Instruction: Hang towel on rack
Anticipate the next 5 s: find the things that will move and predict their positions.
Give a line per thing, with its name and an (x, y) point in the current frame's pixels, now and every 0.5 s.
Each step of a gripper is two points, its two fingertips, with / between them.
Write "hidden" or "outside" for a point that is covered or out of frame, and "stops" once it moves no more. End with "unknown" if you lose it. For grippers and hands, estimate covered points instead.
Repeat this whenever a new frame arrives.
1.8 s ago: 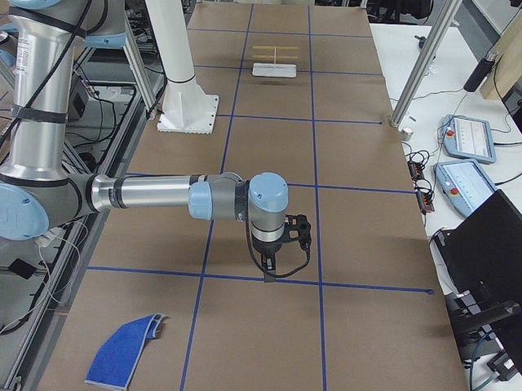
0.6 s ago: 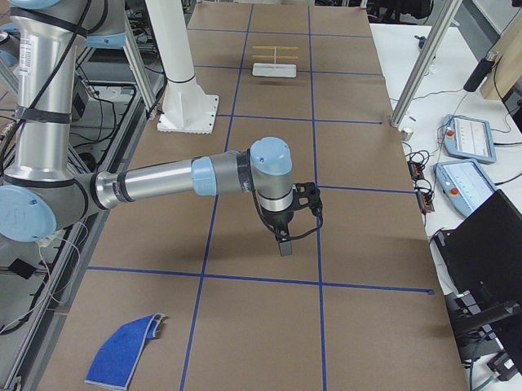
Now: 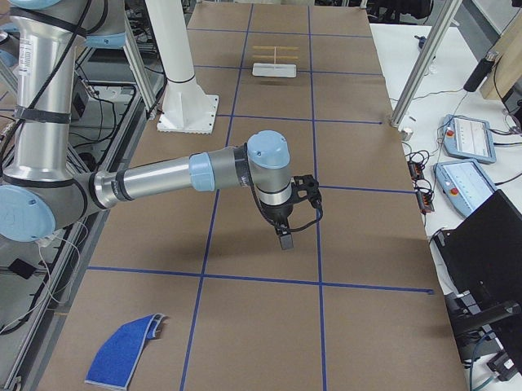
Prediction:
blue towel: (122, 351) (122, 351) (122, 351) (122, 351) (122, 351) (122, 351) (138, 352) (193, 321) (259, 281) (309, 233) (316, 163)
robot's right gripper: (277, 222)/(285, 248) (242, 244)/(246, 271) (196, 268)/(197, 296) (169, 303)/(170, 333) (147, 316)/(146, 347) (138, 322)/(138, 347) (154, 331)/(154, 335) (200, 317)/(201, 319) (275, 278)/(276, 279) (329, 212)/(329, 213) (335, 141)/(335, 142)

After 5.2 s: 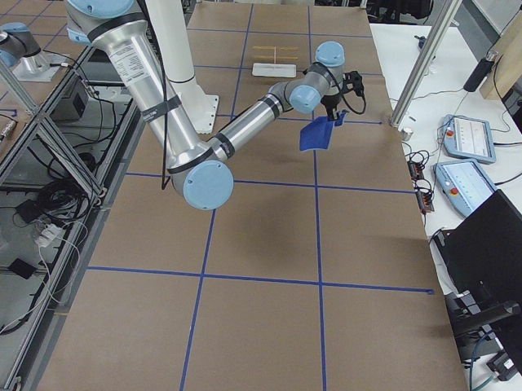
blue towel: (319, 133) (305, 106) (296, 91) (289, 85) (289, 84) (289, 84) (289, 84) stops
robot's left gripper: (322, 0)/(320, 3) (317, 37)/(319, 37) (307, 55)/(316, 53) (305, 59)/(316, 56) (303, 64)/(310, 62) (302, 65)/(307, 64) (301, 65)/(306, 63) (301, 64)/(306, 62) (300, 65)/(304, 64) stops
robot's right gripper: (331, 120)/(331, 121) (312, 87)/(313, 88) (298, 72)/(298, 73) (292, 69)/(292, 70) (291, 69)/(291, 69) (291, 69)/(291, 69) (292, 68)/(293, 69) (294, 68)/(294, 69) stops

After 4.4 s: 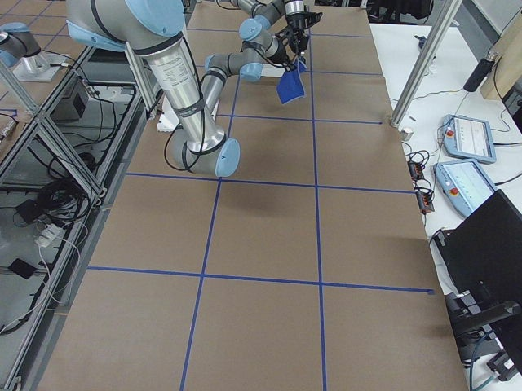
blue towel: (291, 84) (292, 83) (294, 81) (292, 78) (287, 72) (285, 66) (286, 61) (287, 55) stops
robot's left gripper: (301, 65)/(301, 64) (301, 64)/(301, 64) (301, 64)/(301, 64) (298, 60)/(298, 60) (292, 54)/(292, 54) (290, 41)/(291, 41) (291, 34)/(291, 34) (293, 36)/(293, 36) (294, 33)/(296, 35) (299, 25)/(299, 28) (304, 7)/(300, 14)
robot's right gripper: (294, 69)/(295, 69) (295, 69)/(296, 70) (301, 66)/(305, 79) (317, 88)/(322, 105) (330, 117)/(337, 134) (333, 156)/(344, 173) (332, 168)/(344, 185) (332, 169)/(344, 186) (331, 172)/(342, 190) (324, 193)/(333, 213) (312, 222)/(317, 247)

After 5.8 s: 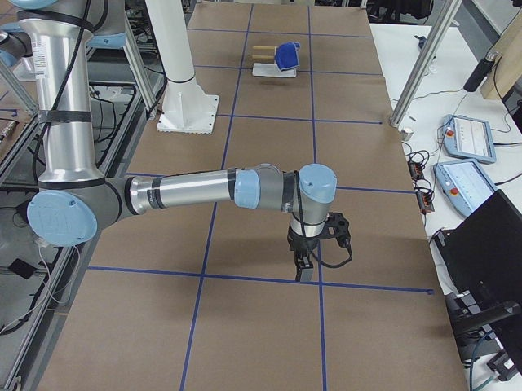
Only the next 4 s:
robot's right gripper: (293, 252)/(299, 280) (288, 273)/(294, 303) (290, 274)/(295, 304) (286, 275)/(292, 305) (287, 273)/(293, 302) (287, 272)/(294, 301) (289, 267)/(297, 296) (290, 264)/(298, 293) (290, 263)/(298, 292)

